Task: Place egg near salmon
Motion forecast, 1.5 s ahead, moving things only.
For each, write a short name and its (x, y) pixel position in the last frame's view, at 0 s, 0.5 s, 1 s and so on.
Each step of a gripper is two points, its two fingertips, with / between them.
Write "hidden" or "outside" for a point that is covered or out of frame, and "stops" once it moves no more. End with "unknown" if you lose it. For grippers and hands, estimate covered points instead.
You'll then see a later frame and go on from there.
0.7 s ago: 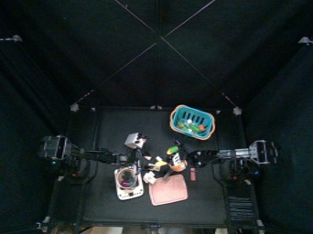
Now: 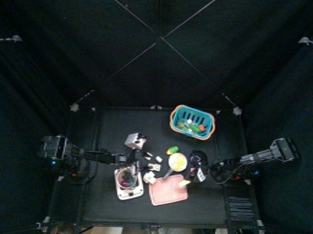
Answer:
yellow egg piece: (184, 183) (192, 186) (196, 186) (198, 185)
right gripper: (187, 184)/(185, 180) (195, 187)/(192, 184) (199, 186)/(195, 183) (202, 186)/(195, 179)

